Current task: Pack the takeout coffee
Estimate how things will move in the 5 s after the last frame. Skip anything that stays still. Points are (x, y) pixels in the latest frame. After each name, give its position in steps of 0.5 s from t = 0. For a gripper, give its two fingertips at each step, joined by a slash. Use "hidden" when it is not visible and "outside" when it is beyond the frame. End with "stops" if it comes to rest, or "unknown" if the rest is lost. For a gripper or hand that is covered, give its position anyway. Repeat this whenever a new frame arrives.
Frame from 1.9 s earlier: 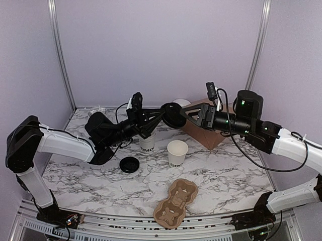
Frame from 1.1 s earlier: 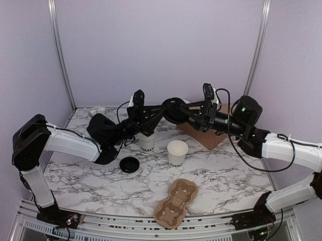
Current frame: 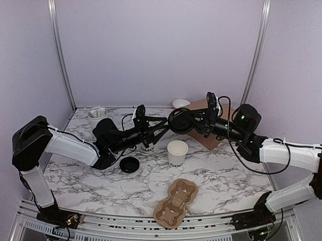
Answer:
black plastic lid: (181, 121) (180, 130) (177, 139) (176, 142) (176, 143) (177, 143) (176, 143) (176, 143) (176, 145) (175, 148) (168, 159)
robot's left gripper: (168, 127)/(166, 120) (158, 137)/(161, 130) (157, 147)/(163, 142) (159, 150)/(167, 146) (158, 151)/(167, 148) (158, 153)/(166, 150) (157, 153)/(166, 149) (154, 149)/(164, 146) (157, 149)/(167, 145) (159, 152)/(168, 149) (160, 151)/(170, 148)
robot's right gripper: (184, 113)/(184, 115) (183, 122)/(183, 124) (178, 133)/(178, 135) (177, 135)/(177, 137) (178, 136)/(178, 138) (178, 136)/(178, 138) (178, 135)/(178, 137) (178, 136)/(178, 138) (177, 139)/(178, 141) (178, 138)/(179, 140) (180, 137)/(180, 140)

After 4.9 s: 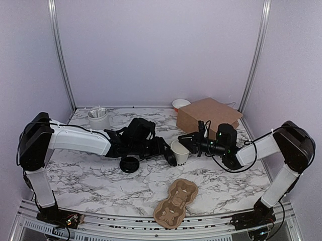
black plastic lid: (170, 156) (159, 171) (158, 171) (159, 171) (159, 168) (157, 151) (163, 125) (167, 113) (168, 112) stops
robot's left gripper: (160, 152)/(169, 149) (157, 152)/(166, 149) (145, 165)/(155, 164) (148, 170)/(153, 170) (151, 168)/(152, 168) (148, 155)/(149, 155) (159, 133)/(160, 133) (166, 119)/(166, 118) (168, 120)/(168, 119) stops
robot's right gripper: (179, 137)/(180, 140) (179, 129)/(182, 132) (186, 140)/(193, 141) (186, 146)/(194, 145) (171, 157)/(184, 147) (164, 169)/(178, 149) (177, 138)/(191, 121) (167, 130)/(182, 105) (163, 125)/(179, 100) (162, 124)/(176, 102) (162, 123)/(175, 103)

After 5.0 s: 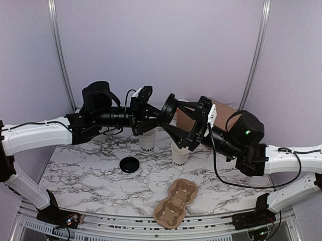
black plastic lid: (168, 109) (168, 109) (167, 109) (170, 110) (174, 114) (177, 123) (181, 133) (183, 139) (182, 142) stops
robot's left gripper: (169, 119)/(169, 118) (169, 119)/(169, 118) (169, 120)/(170, 117) (164, 121)/(166, 112) (146, 118)/(152, 111) (140, 121)/(149, 117) (141, 127)/(150, 124) (142, 131)/(151, 128) (143, 133)/(152, 131) stops
robot's right gripper: (162, 123)/(175, 103) (162, 124)/(175, 102) (163, 121)/(175, 103) (164, 122)/(176, 106) (176, 116)/(190, 106) (182, 127)/(193, 118) (181, 137)/(192, 128) (181, 143)/(192, 135) stops

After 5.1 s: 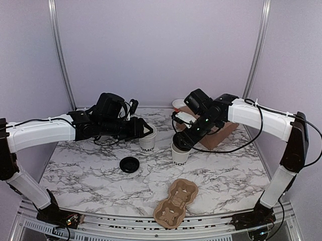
robot's left gripper: (143, 134)/(152, 131) (143, 135)/(152, 133) (144, 136)/(153, 134) (144, 139)/(153, 137) (145, 140)/(154, 138) (146, 141)/(155, 139) (146, 141)/(155, 139) (147, 141)/(155, 139) (147, 141)/(156, 139) (148, 148)/(157, 145) (158, 146)/(167, 143)
robot's right gripper: (181, 146)/(191, 137) (181, 148)/(191, 140) (180, 150)/(190, 141) (178, 145)/(188, 137) (178, 146)/(187, 138) (178, 145)/(188, 137) (178, 146)/(188, 138) (178, 147)/(187, 139) (175, 146)/(187, 136) (177, 141)/(190, 131) (187, 120)/(203, 117)

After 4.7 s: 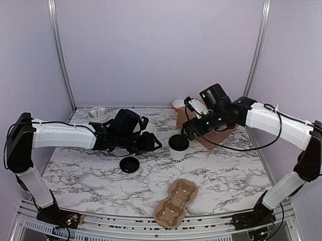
black plastic lid: (179, 143) (179, 143) (179, 143) (179, 143) (179, 143) (178, 144) (175, 148) (172, 152) stops
white paper coffee cup: (178, 150) (178, 150) (178, 150) (178, 150) (178, 150) (177, 151) (174, 155) (171, 159) stops
robot's left gripper: (152, 149)/(161, 146) (161, 145)/(171, 142) (163, 146)/(172, 142) (165, 145)/(173, 142) (165, 145)/(174, 142) (165, 146)/(174, 143) (160, 149)/(169, 146) (159, 150)/(168, 148) stops
robot's right gripper: (182, 133)/(199, 124) (186, 118)/(199, 117) (182, 126)/(190, 125) (181, 133)/(187, 133) (182, 136)/(187, 136) (181, 138)/(185, 138) (176, 145)/(180, 146) (175, 146)/(183, 147) (181, 144)/(186, 145) (182, 149)/(185, 149) (181, 151)/(185, 152)

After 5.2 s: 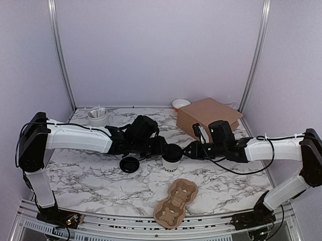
robot's left gripper: (160, 151)/(169, 149) (159, 152)/(168, 150) (159, 151)/(168, 150) (158, 149)/(168, 148) (161, 157)/(169, 157) (159, 161)/(167, 161) (155, 154)/(163, 153) (155, 149)/(163, 148) (155, 150)/(162, 149) (152, 154)/(160, 153) (153, 155)/(160, 154)
robot's right gripper: (182, 152)/(185, 153) (182, 153)/(185, 153) (183, 145)/(187, 146) (182, 142)/(186, 142) (181, 145)/(184, 145) (179, 147)/(183, 147) (181, 153)/(185, 153) (183, 151)/(187, 152) (178, 133)/(183, 132) (174, 142)/(179, 141) (173, 147)/(177, 146)

